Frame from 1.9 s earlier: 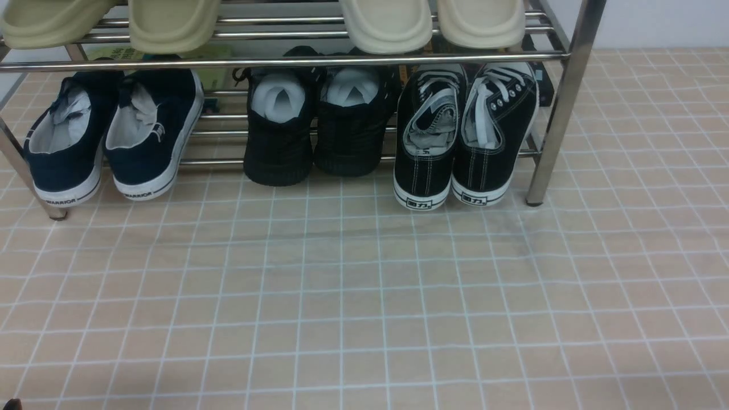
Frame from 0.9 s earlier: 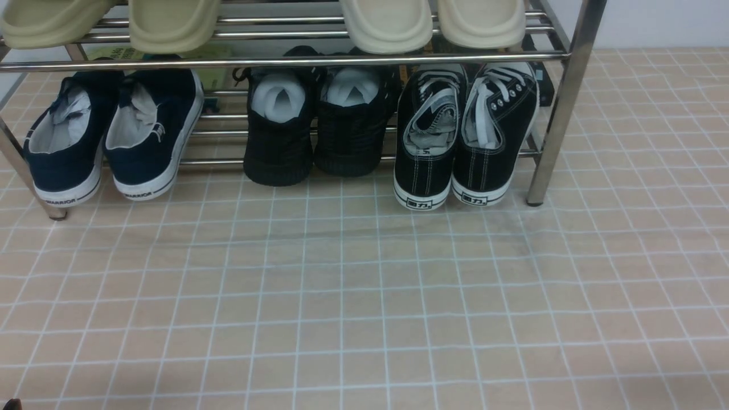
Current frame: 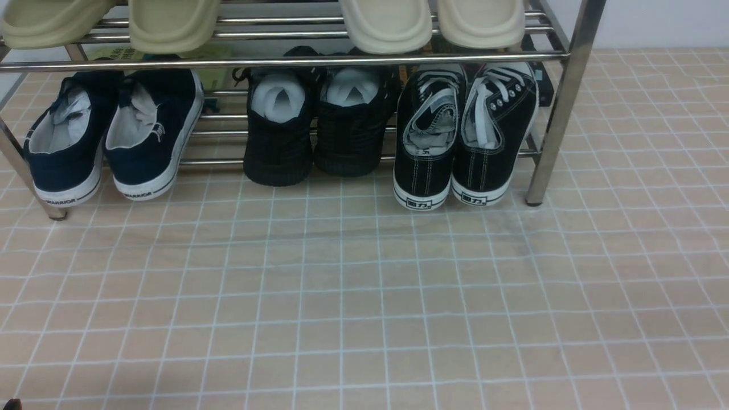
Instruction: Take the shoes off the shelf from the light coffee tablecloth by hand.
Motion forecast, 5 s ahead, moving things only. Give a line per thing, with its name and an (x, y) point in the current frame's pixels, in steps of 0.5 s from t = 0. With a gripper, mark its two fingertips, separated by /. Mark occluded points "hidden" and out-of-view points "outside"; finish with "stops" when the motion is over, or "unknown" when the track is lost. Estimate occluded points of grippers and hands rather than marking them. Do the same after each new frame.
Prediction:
black canvas sneaker with white laces: (429, 137) (429, 137) (429, 137) (429, 137) (428, 139) (429, 137) (432, 135) (434, 133) (438, 128) (444, 128) (441, 170)
robot's right gripper: outside (665, 312)/(667, 312) (469, 215)/(470, 215) (414, 148)/(427, 143) (404, 154)/(436, 141) (392, 137)/(426, 127) (391, 169)/(415, 161) (413, 166)/(415, 165) (422, 132)/(425, 131) (416, 119)/(419, 118) (443, 151)/(446, 149)

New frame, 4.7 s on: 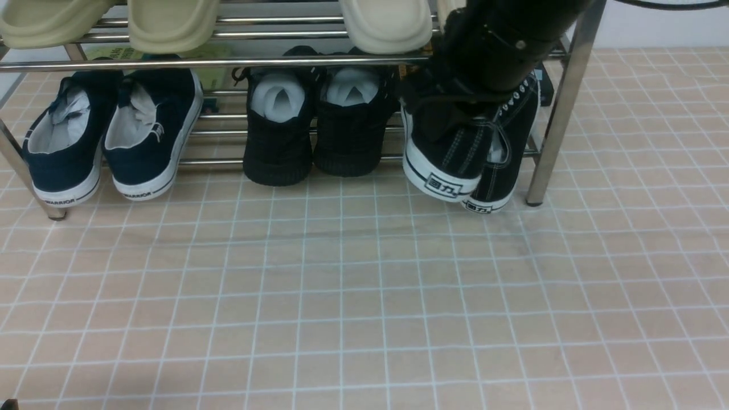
black canvas sneaker with white laces: (448, 130) (436, 197) (424, 265) (424, 293) (414, 266) (419, 272) (419, 282) stops
robot's right gripper: (431, 130)/(434, 128) (454, 186)/(457, 185) (469, 309)/(471, 306) (419, 325)/(421, 322) (405, 299)/(408, 296) (396, 310)/(409, 300) (406, 257)/(420, 246) (471, 171)/(472, 170) (461, 121)/(494, 116) (429, 144)/(464, 136) (457, 162)/(465, 160)

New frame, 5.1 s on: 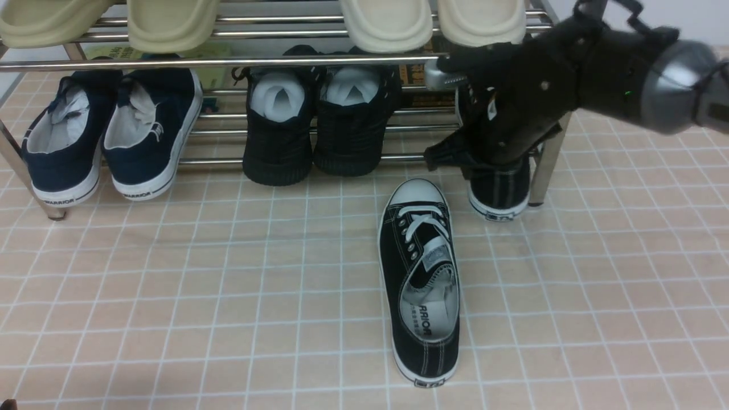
black canvas sneaker with white laces: (496, 146) (541, 205) (555, 269) (523, 247) (508, 249) (507, 269) stops
robot's right gripper: (468, 167)/(470, 166) (528, 189)/(531, 188) (537, 296)/(539, 295) (502, 278)/(505, 277) (487, 281)/(490, 280) (475, 293)/(497, 290) (505, 214)/(505, 214) outside outside outside outside

